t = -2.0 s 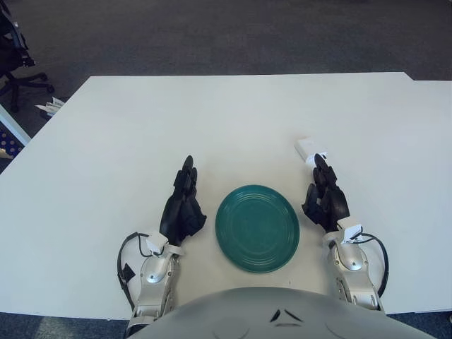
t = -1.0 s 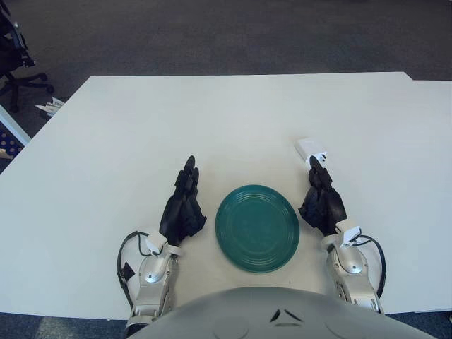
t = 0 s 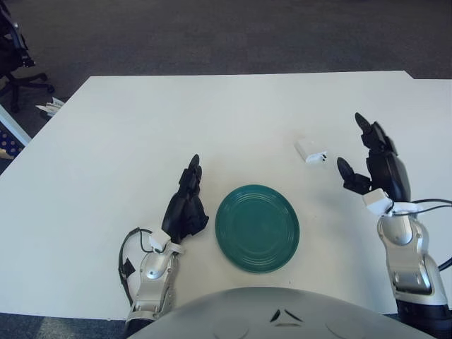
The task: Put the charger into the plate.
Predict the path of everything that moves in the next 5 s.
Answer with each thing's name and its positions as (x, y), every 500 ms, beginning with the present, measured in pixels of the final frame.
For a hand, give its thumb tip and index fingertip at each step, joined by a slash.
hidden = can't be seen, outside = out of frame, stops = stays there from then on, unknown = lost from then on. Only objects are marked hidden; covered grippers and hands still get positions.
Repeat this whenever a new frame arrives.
left robot hand: (206, 218)/(197, 155) (206, 216)/(197, 154) (207, 214)/(198, 152) (208, 211)/(198, 151) (207, 206)/(197, 148) (207, 205)/(197, 146) (206, 204)/(197, 146) stops
right robot hand: (339, 159)/(357, 114) (324, 146)/(342, 105) (310, 137)/(327, 100) (299, 140)/(309, 106) (292, 149)/(299, 118) (292, 154)/(298, 125) (293, 158)/(300, 129) (294, 162)/(301, 134) (293, 162)/(299, 136) stops

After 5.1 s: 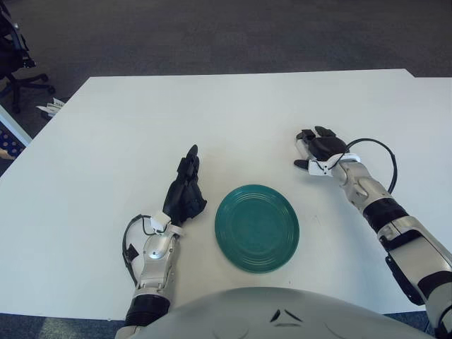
white charger: (311, 150) (312, 149) (316, 145) (317, 144) (317, 144) (318, 144) (319, 146) (320, 146) (320, 146) (320, 136) (325, 102)
left robot hand: (204, 201)/(196, 145) (204, 201)/(196, 145) (203, 200)/(191, 145) (200, 199)/(187, 145) (199, 198)/(188, 145) (198, 200)/(187, 147) (197, 201)/(186, 148) (195, 200)/(185, 149) (193, 200)/(185, 150) (192, 200)/(188, 153) (193, 200)/(190, 153)
right robot hand: (295, 163)/(297, 138) (298, 162)/(300, 137) (302, 159)/(305, 135) (301, 157)/(306, 133) (301, 156)/(307, 132) (302, 158)/(307, 134) (302, 160)/(307, 136) (303, 161)/(307, 137) (303, 161)/(307, 137) (303, 153)/(306, 127) (304, 120)/(309, 91)

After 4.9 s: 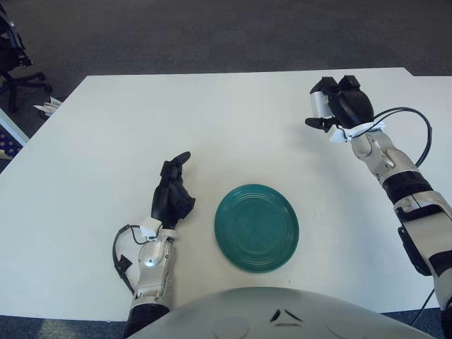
white charger: (327, 104) (311, 107) (287, 133) (266, 163) (254, 189) (252, 207) (257, 217) (262, 223) (265, 225) (264, 226) (253, 225)
right robot hand: (306, 121)/(311, 93) (291, 128)/(294, 96) (271, 157)/(266, 123) (256, 190)/(241, 154) (250, 218)/(228, 181) (253, 237)/(228, 201) (259, 248)/(234, 211) (264, 256)/(238, 219) (268, 257)/(241, 222) (267, 257)/(239, 223) (255, 255)/(231, 216)

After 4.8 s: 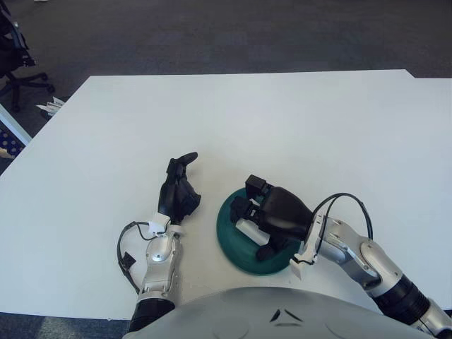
white charger: (257, 225) (248, 225) (241, 225) (243, 224) stops
left robot hand: (198, 196)/(196, 154) (196, 195)/(191, 150) (192, 196)/(186, 146) (196, 195)/(190, 146) (201, 195)/(194, 146) (203, 197)/(196, 148) (197, 208)/(190, 157) (192, 218)/(185, 166) (184, 229)/(174, 174) (187, 232)/(174, 177) (192, 234)/(178, 178)
right robot hand: (258, 256)/(233, 220) (250, 253)/(228, 208) (249, 256)/(220, 203) (258, 235)/(236, 184) (268, 215)/(252, 165) (279, 197)/(269, 150) (297, 190)/(293, 151) (310, 186)/(311, 152) (307, 197)/(309, 157) (310, 207)/(311, 160) (313, 213)/(315, 164)

